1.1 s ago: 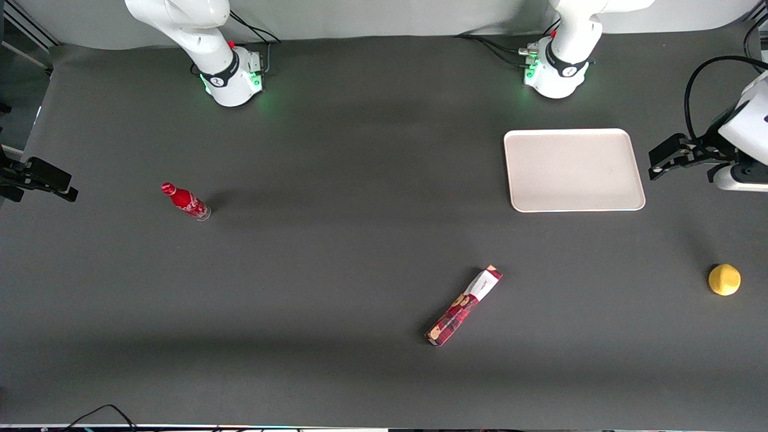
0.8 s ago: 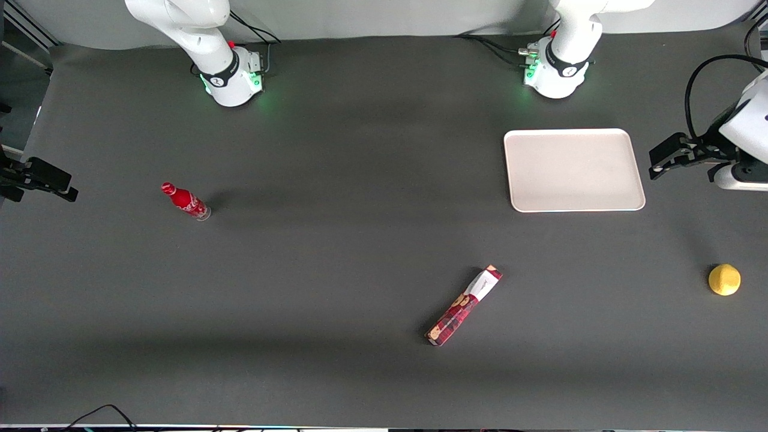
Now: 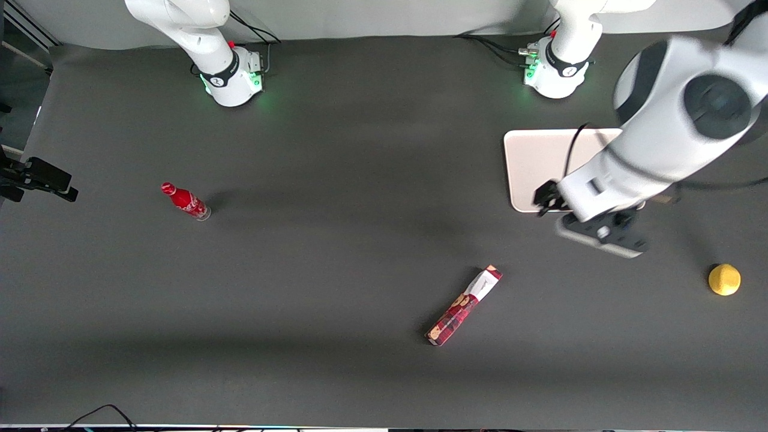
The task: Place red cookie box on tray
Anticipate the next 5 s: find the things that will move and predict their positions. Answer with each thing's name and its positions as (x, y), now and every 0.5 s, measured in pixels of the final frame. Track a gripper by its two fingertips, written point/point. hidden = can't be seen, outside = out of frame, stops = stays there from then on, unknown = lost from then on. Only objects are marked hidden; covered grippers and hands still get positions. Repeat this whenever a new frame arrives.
red cookie box: (464, 306) (464, 306) (464, 306) (466, 307) (467, 308) (468, 310) (518, 287) (598, 238) (634, 204) (650, 179) (637, 165)
right gripper: (540, 212)/(535, 197) (485, 275)/(468, 257) (474, 300)/(455, 286) (473, 304)/(457, 292) (472, 306)/(459, 297) (472, 307)/(460, 300) (522, 283)/(509, 275) (594, 232)/(584, 222) (627, 196)/(624, 186) (647, 170)/(645, 159) (636, 157)/(633, 146)

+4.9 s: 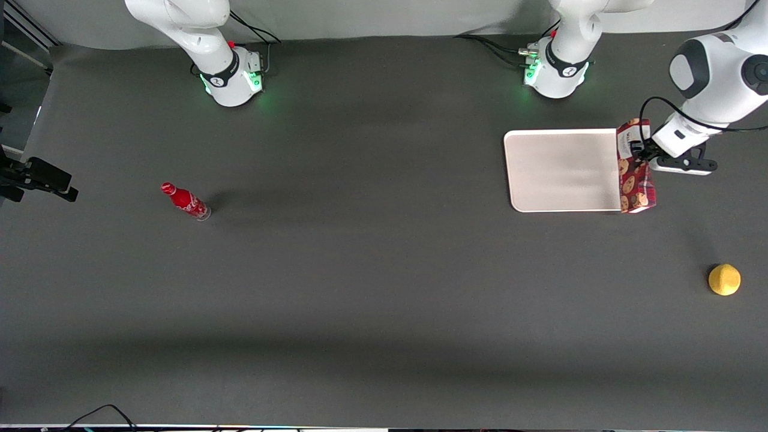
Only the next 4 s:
right gripper: (635, 158)/(632, 148) (640, 152)/(637, 142) (638, 154)/(635, 143) (633, 157)/(630, 146) (628, 165)/(625, 153) (634, 178)/(633, 164) (636, 182)/(634, 164) (650, 175)/(649, 155) (655, 172)/(655, 152)

